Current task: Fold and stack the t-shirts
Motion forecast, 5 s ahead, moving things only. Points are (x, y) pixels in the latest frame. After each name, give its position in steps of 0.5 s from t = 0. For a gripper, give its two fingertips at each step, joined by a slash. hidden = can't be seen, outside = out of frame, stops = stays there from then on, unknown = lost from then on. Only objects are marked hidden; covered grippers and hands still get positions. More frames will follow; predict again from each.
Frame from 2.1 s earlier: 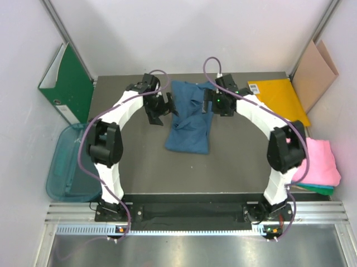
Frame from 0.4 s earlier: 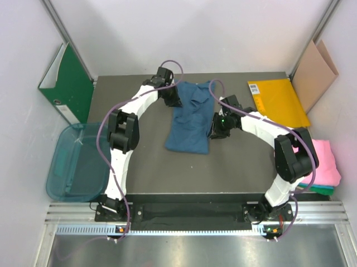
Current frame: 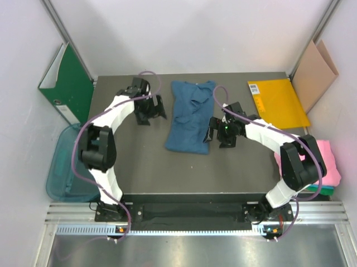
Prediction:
dark blue t-shirt: (191, 117) (191, 117) (189, 122) (188, 129) (189, 126) (190, 121) (190, 121) (186, 117) stops
robot's left gripper: (151, 124)/(167, 118) (156, 149)/(169, 142) (168, 147)/(168, 147) (163, 162)/(163, 162) (173, 128)/(173, 128) (176, 101)/(176, 101) (179, 100)/(179, 100) (170, 94)/(170, 94) (170, 98)/(170, 98) stops
robot's right gripper: (204, 141)/(220, 146) (200, 146)/(210, 152) (201, 152)/(201, 152) (205, 159)/(206, 160) (204, 138)/(205, 138) (208, 110)/(210, 112) (203, 100)/(206, 102) (205, 94)/(213, 99) (203, 106)/(212, 113) (193, 101)/(199, 106) (195, 102)/(202, 107)

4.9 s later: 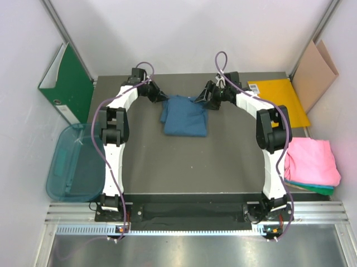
dark blue t-shirt: (185, 116) (185, 116) (184, 115) (187, 111) (189, 107) (189, 106) (190, 106) (188, 116) (182, 132) (180, 138) (180, 138)
robot's left gripper: (169, 98)/(169, 98) (168, 98)/(168, 98) (168, 99)/(168, 99) (167, 98)/(167, 98) (165, 92)/(167, 88) (157, 100)/(165, 88) (171, 120)/(181, 110) (179, 120)/(179, 120) (156, 151)/(171, 145) (160, 132)/(160, 132) (180, 134)/(180, 134)
robot's right gripper: (194, 102)/(202, 107) (196, 104)/(204, 110) (196, 108)/(197, 109) (198, 94)/(198, 94) (196, 91)/(197, 91) (194, 88)/(204, 96) (206, 88)/(220, 94) (210, 105)/(225, 110) (203, 114)/(218, 118) (195, 118)/(195, 118) (176, 124)/(176, 124)

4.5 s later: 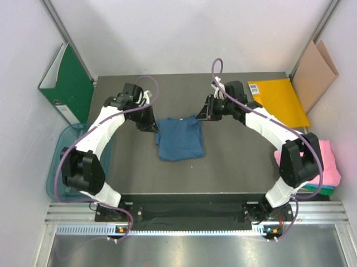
stack of folded t-shirts with a pink one: (308, 165) (308, 165) (308, 165) (308, 165) (308, 165) (308, 165) (308, 165) (308, 165) (310, 166) (311, 166) (298, 162)
robot's left gripper: (159, 131)/(159, 131) (180, 135)/(180, 135) (177, 137)/(177, 137) (175, 135)/(175, 135) (166, 111)/(166, 111) (179, 134)/(186, 134) (177, 140)/(188, 139) (176, 146)/(187, 145) (178, 146)/(189, 145) stops
robot's right gripper: (195, 118)/(198, 118) (177, 124)/(177, 124) (178, 124)/(178, 124) (188, 126)/(188, 126) (208, 101)/(215, 102) (247, 128)/(269, 129) (261, 143)/(282, 141) (272, 154)/(293, 159) (273, 161)/(292, 161) (291, 168)/(294, 167) (281, 163)/(283, 162)

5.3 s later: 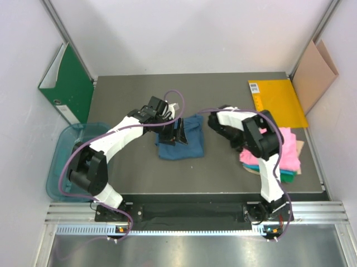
dark blue t-shirt: (180, 138) (180, 138) (180, 138) (180, 138) (180, 138) (179, 138) (179, 139) (198, 126) (217, 131) (237, 136) (249, 139)
stack of folded t-shirts with a pink one: (272, 153) (247, 146) stops
robot's left gripper: (176, 144)/(187, 144) (171, 144)/(185, 144) (150, 138)/(167, 136) (155, 144)/(155, 144) (156, 145)/(156, 145) (157, 143)/(157, 143) (156, 143)/(158, 143) (148, 144)/(162, 140) (149, 145)/(162, 141) (150, 146)/(163, 143) (151, 147)/(165, 143)
robot's right gripper: (250, 152)/(252, 151) (227, 149)/(230, 148) (190, 131)/(210, 131) (182, 139)/(200, 141) (187, 135)/(205, 137) (187, 139)/(203, 141) (192, 140)/(192, 140) (201, 119)/(202, 119) (231, 121)/(232, 121) (258, 148)/(258, 148) (257, 145)/(267, 148)

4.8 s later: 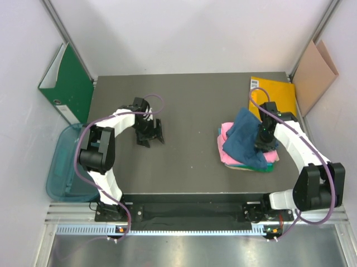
robot's left gripper: (150, 146)/(163, 143) (166, 139)/(182, 137) (204, 128)/(218, 125) (218, 139)/(231, 137) (230, 145)/(230, 145) (230, 144)/(230, 144) (237, 156)/(237, 156) (218, 150)/(235, 154) (239, 124)/(239, 124) (241, 135)/(241, 135) (233, 138)/(233, 138)
robot's right gripper: (260, 152)/(261, 152) (257, 137)/(279, 144) (268, 140)/(288, 151) (268, 136)/(284, 148) (267, 138)/(270, 140) (268, 124)/(273, 127) (262, 128)/(268, 133) (271, 107)/(289, 116) (261, 130)/(261, 130) (261, 136)/(261, 136) (268, 146)/(268, 146)

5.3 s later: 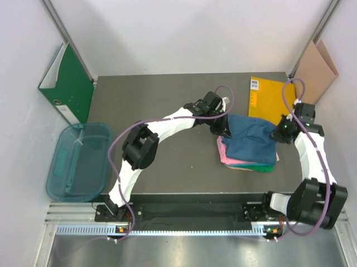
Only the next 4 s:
dark blue t-shirt: (250, 140) (250, 140) (250, 140) (255, 141) (266, 145) (282, 150) (297, 157) (310, 163) (310, 163)
stack of folded t-shirts with a pink one: (247, 146) (247, 146) (247, 146) (251, 147) (262, 151) (277, 156) (290, 162) (302, 168) (302, 168)
robot's left gripper: (231, 136)/(231, 136) (187, 113)/(187, 113) (147, 140)/(165, 136) (145, 140)/(163, 137) (146, 146)/(164, 142) (148, 145)/(165, 141) (150, 140)/(167, 137) (152, 137)/(169, 133) (150, 132)/(167, 129)
robot's right gripper: (270, 137)/(270, 137) (231, 123)/(231, 123) (208, 142)/(208, 142) (216, 148)/(216, 148) (241, 149)/(241, 149) (253, 154)/(253, 154) (267, 161)/(267, 161) (265, 163)/(268, 164) (225, 119)/(245, 119)

